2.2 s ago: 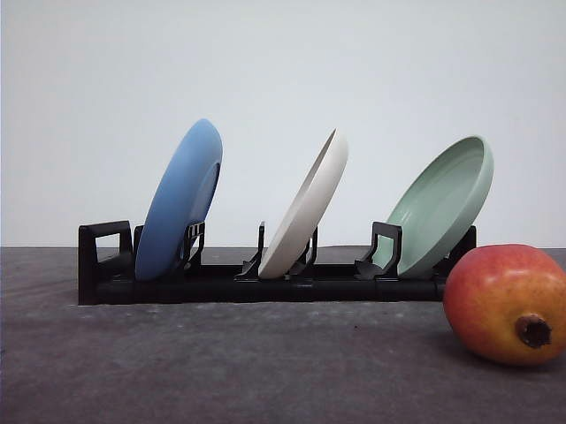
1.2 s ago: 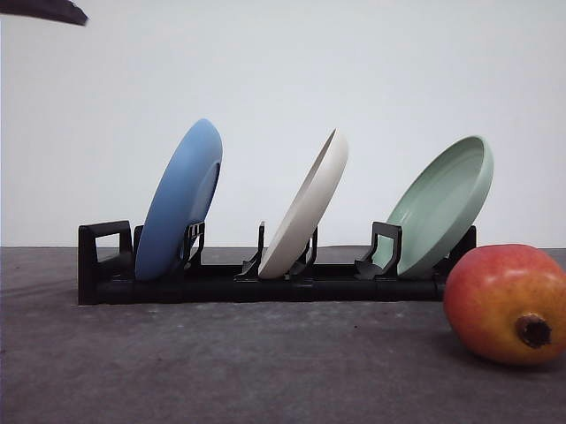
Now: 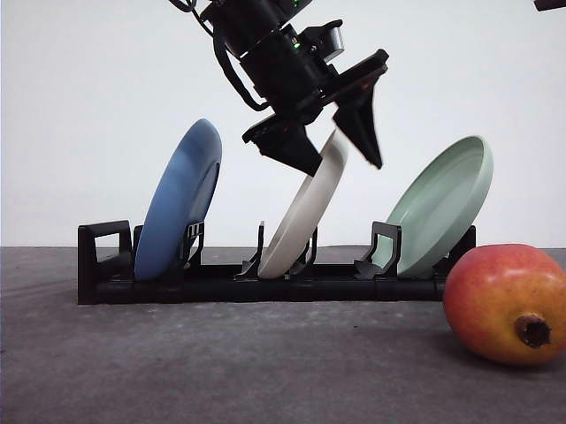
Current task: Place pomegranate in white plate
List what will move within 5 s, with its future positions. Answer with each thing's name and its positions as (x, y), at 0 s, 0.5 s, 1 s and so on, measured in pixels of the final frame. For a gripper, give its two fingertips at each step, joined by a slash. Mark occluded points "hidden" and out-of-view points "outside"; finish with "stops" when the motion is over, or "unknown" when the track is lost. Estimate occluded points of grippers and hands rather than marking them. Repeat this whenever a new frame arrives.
white plate: (304, 204) (305, 188) (280, 112) (204, 198) (162, 329) (164, 353) stops
red-orange pomegranate: (508, 305) (508, 305) (508, 305) (508, 305) (508, 305) (508, 305) (508, 305) (510, 305) (495, 288) (320, 244) (190, 290)
robot's left gripper: (365, 183)/(382, 176) (362, 163)/(362, 163) outside (281, 202)/(281, 202) (248, 357)/(262, 378) (216, 277)/(283, 320) (40, 1)/outside outside outside stops
robot's right gripper: outside outside outside outside outside outside (467, 98)/(525, 152) (458, 267)/(538, 297) (461, 319)/(522, 340) (230, 217)/(286, 243) (118, 311)/(191, 326)

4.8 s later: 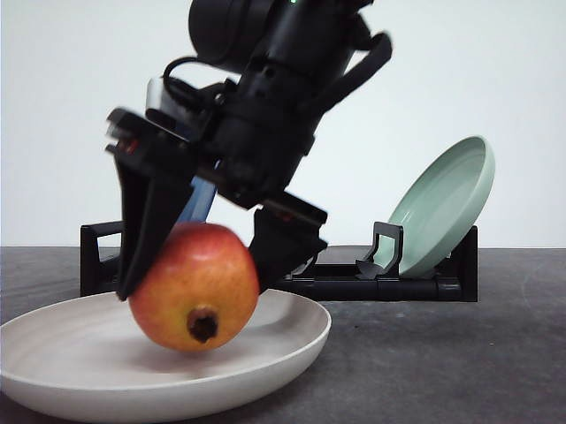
red-orange pomegranate: (194, 287) (184, 295) (186, 298) stops
robot's right gripper: (133, 302)/(201, 318) (104, 311)/(204, 331) (306, 46)/(379, 90) outside outside outside stops

